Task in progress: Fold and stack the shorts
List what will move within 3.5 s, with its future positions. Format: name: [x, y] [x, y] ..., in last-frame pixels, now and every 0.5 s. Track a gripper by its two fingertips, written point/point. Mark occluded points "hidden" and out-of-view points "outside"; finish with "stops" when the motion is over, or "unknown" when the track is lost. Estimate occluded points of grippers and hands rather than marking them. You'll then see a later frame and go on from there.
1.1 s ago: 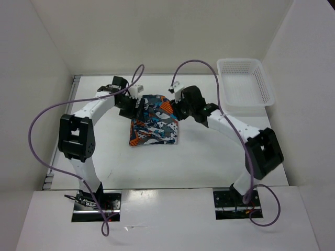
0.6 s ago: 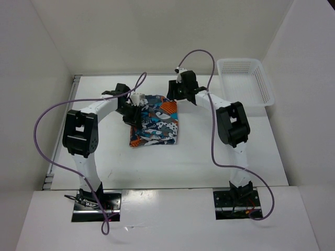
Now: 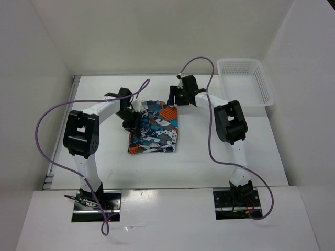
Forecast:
robot's left gripper: [138, 135]/[140, 136] [136, 135]/[138, 135] [132, 137]/[135, 138] [128, 138]/[134, 139] [127, 126]/[138, 128] [89, 105]/[104, 104] [74, 113]/[92, 111] [70, 115]/[89, 112]
robot's right gripper: [168, 104]/[177, 104] [173, 110]/[173, 110] [172, 100]/[172, 100] [170, 97]/[175, 98] [170, 90]/[183, 89] [221, 86]/[240, 83] [235, 98]/[255, 96] [232, 103]/[252, 101]

